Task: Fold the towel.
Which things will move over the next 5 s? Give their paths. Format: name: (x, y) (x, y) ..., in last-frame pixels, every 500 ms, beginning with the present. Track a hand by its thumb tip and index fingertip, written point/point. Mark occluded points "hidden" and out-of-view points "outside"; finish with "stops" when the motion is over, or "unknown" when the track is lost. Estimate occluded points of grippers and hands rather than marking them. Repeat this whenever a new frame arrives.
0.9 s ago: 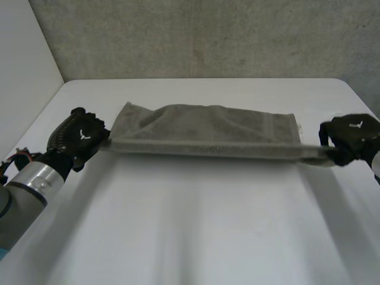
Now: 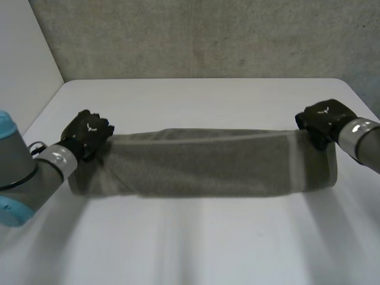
gray towel: (205, 163) (207, 150) (203, 155) (208, 156) (233, 160) (237, 156) (219, 161) (207, 167) (213, 167) (208, 169) (206, 175)
left hand: (106, 140)/(113, 128) (102, 140)/(123, 99) (91, 151)/(115, 99) (106, 172)/(119, 121) (108, 181)/(123, 131) (111, 164)/(125, 107) (121, 160)/(135, 100) (147, 169)/(165, 110) (164, 167)/(185, 106) (157, 134)/(164, 64) (154, 135)/(157, 68)
right hand: (310, 135)/(300, 126) (307, 134)/(296, 90) (318, 154)/(303, 104) (323, 178)/(312, 149) (367, 165)/(359, 149) (277, 123)/(265, 109) (198, 147)/(173, 118) (226, 186)/(203, 156) (280, 186)/(270, 167) (199, 183)/(187, 170) (214, 172)/(194, 123)

